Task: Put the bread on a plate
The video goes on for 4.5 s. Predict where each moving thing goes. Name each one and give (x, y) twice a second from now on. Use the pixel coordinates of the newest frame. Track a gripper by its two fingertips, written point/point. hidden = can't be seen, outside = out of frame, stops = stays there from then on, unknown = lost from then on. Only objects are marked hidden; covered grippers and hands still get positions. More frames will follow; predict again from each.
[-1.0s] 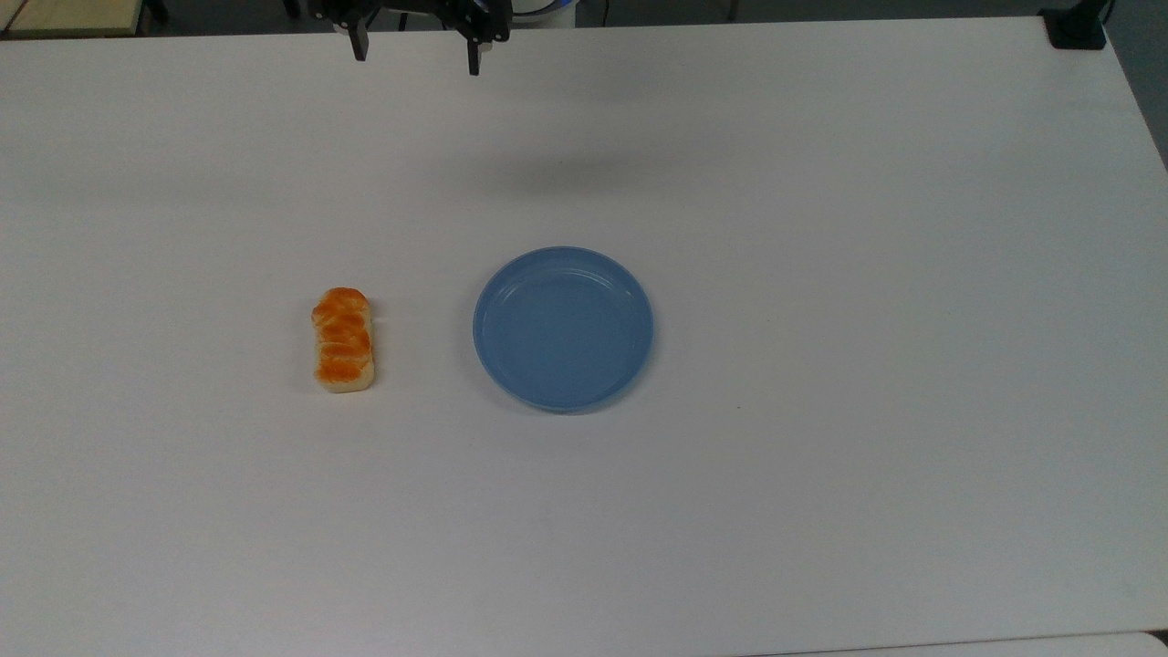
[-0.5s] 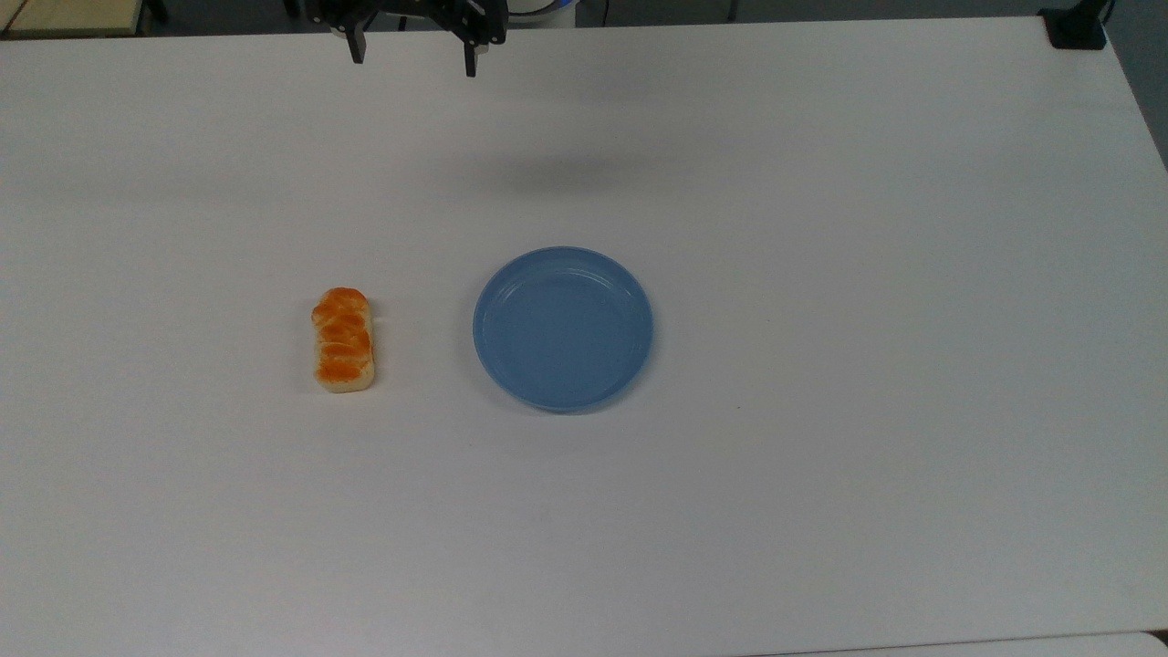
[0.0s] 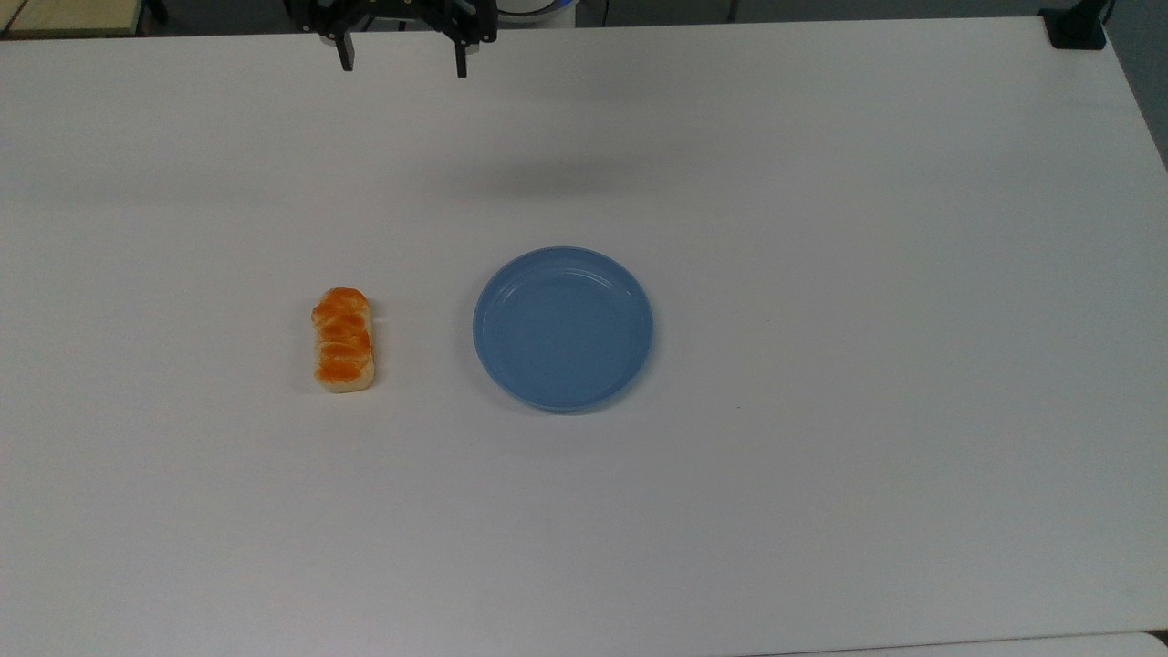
golden bread roll: (343, 339) (343, 339) (343, 339) (343, 339) (348, 339) (356, 340) (405, 335) (532, 308) (560, 318) (562, 335)
gripper: (354, 61)/(457, 67) (327, 96)/(430, 97) (284, 198)/(381, 198) (299, 276)/(388, 273) (316, 338)/(397, 340) (337, 351)/(378, 352) (374, 334)/(411, 336) (515, 311)/(553, 316) (539, 321)/(580, 327) (532, 329)/(595, 335)

